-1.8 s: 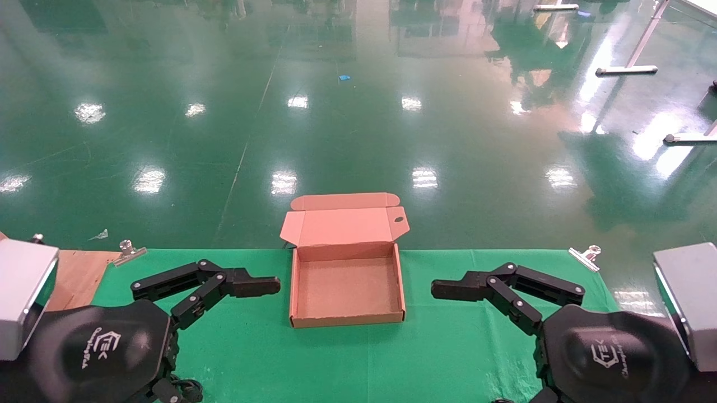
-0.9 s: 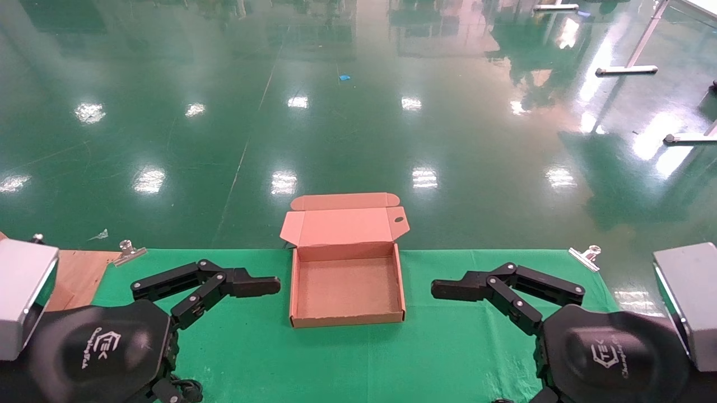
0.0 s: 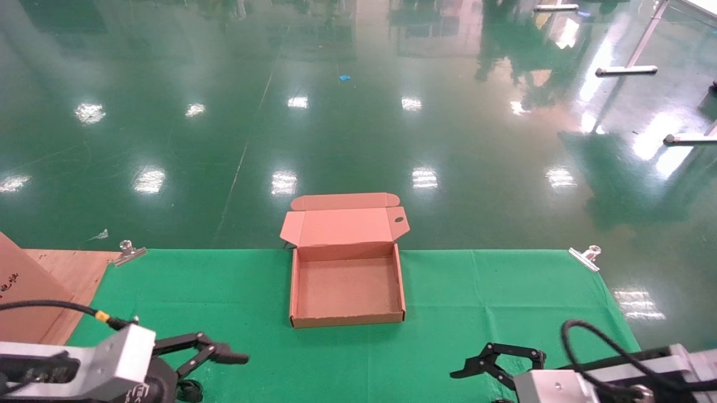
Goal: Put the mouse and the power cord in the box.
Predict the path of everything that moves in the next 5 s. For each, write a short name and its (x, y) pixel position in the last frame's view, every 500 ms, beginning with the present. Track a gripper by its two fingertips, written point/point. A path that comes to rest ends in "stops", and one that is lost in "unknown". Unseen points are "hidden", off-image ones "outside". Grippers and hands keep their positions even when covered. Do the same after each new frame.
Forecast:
black coiled power cord: (171, 390) (171, 390) (171, 390) (171, 390) (171, 390) (171, 390) (171, 390) (171, 390) (170, 390) (166, 383) (178, 335)
black wired mouse: hidden hidden hidden hidden hidden hidden hidden hidden hidden (526, 388) (507, 313)
robot's left gripper: outside/(240, 368) outside/(191, 372) outside/(162, 358) (139, 393)/(153, 346) (135, 395)/(149, 349) outside/(149, 361) outside/(150, 367) outside/(148, 378) (139, 399)/(144, 387) (138, 397)/(143, 387) (153, 336)/(159, 327)
robot's right gripper: outside/(464, 400) outside/(520, 395) outside/(527, 389) outside/(518, 393) outside/(518, 389) outside/(519, 388) outside/(519, 390) outside/(520, 400) outside (526, 388)/(524, 384) (513, 300)/(512, 296)

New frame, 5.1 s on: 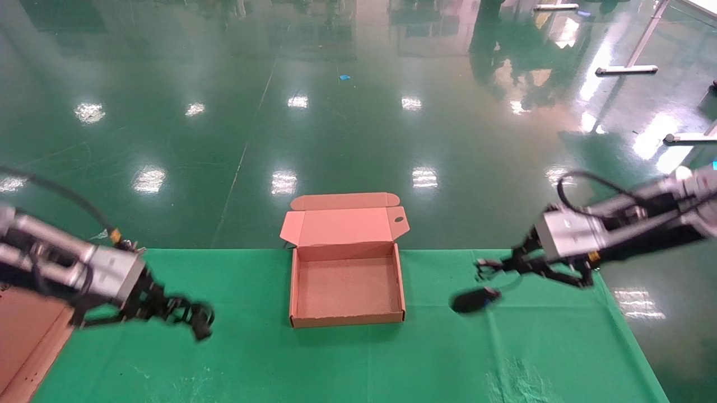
black coiled power cord: (186, 313) (266, 215) (285, 218) (306, 203) (336, 226) (348, 249) (356, 271) (355, 276) (353, 281) stops
black wired mouse: (479, 292) (469, 236) (421, 251) (417, 254) (447, 279) (449, 289) (444, 296) (419, 292) (395, 288) (371, 284) (371, 280)
robot's left gripper: (163, 315)/(168, 306) (232, 228)/(237, 219) (254, 217)/(259, 208) (276, 184)/(279, 177) (315, 211)/(316, 204) (337, 256)/(338, 249) (339, 262)/(341, 252) (335, 248)/(337, 225) (293, 224)/(291, 188) (225, 223)/(216, 178) (192, 229)/(181, 183)
robot's right gripper: (506, 281)/(504, 277) (456, 215)/(454, 211) (429, 214)/(428, 210) (434, 225)/(432, 220) (449, 251)/(448, 247) (463, 263)/(461, 259) (461, 266)/(459, 262) (443, 253)/(442, 249) (401, 237)/(400, 233) (370, 247)/(369, 243) (343, 227)/(342, 223)

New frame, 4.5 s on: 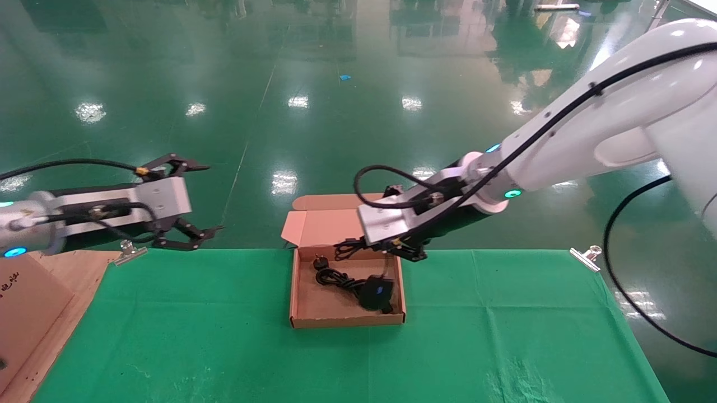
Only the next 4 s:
robot's left gripper: (225, 223)/(216, 178) (192, 229)/(181, 183) (192, 248)/(184, 203) (193, 250)/(185, 206) (193, 250)/(185, 205) (206, 255)/(197, 210) (246, 272)/(233, 223) (273, 293)/(259, 237) (281, 334)/(272, 261)
robot's right gripper: (370, 247)/(369, 243) (343, 227)/(342, 223) (355, 241)/(354, 238) (348, 256)/(347, 252) (349, 258)/(347, 250) (348, 277)/(345, 254) (336, 317)/(341, 274) (342, 333)/(356, 279) (380, 356)/(393, 286)

